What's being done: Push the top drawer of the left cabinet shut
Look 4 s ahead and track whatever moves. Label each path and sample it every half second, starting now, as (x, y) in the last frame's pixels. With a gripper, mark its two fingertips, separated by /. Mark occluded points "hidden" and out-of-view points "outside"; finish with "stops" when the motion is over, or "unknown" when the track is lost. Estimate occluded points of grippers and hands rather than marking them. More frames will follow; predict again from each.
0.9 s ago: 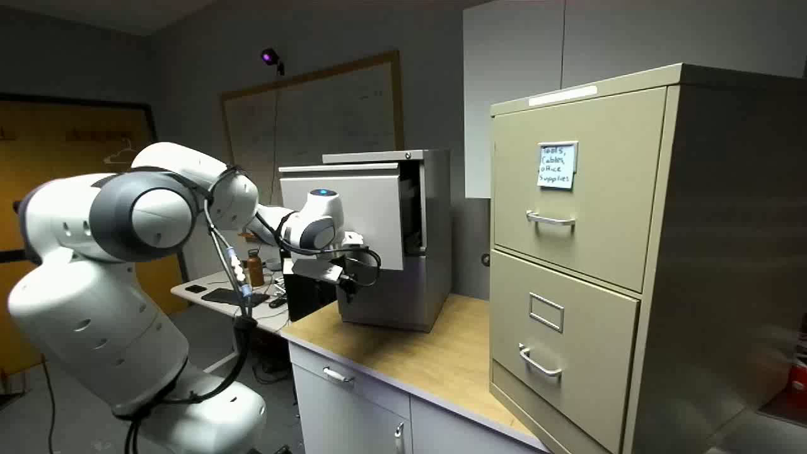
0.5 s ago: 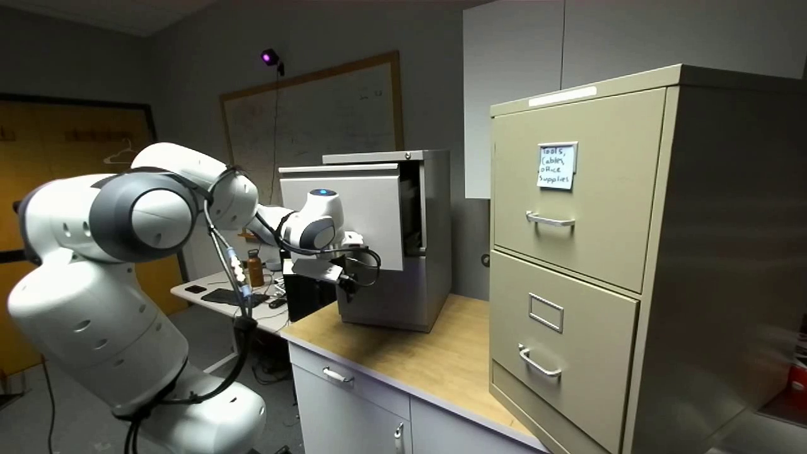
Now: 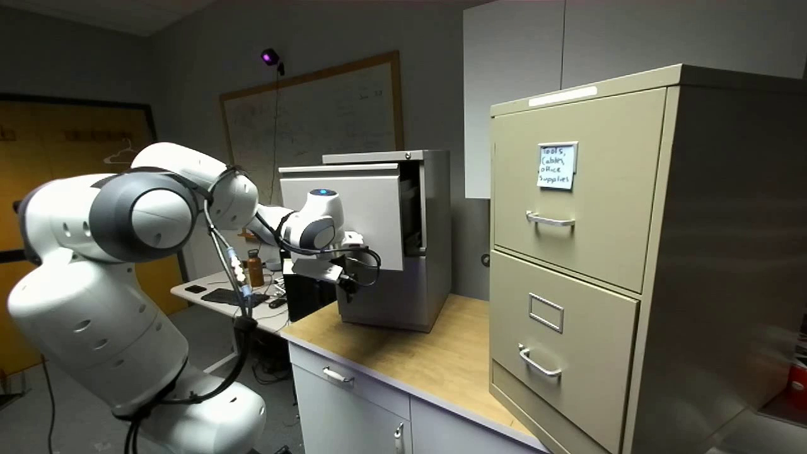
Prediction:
gripper: (351, 301)/(326, 295) (351, 301)/(326, 295) (351, 301)/(326, 295) (356, 296)/(332, 290) (365, 272)/(340, 265) (365, 246)/(352, 243) (354, 230)/(353, 230) (341, 222)/(339, 222) (341, 216)/(339, 216)

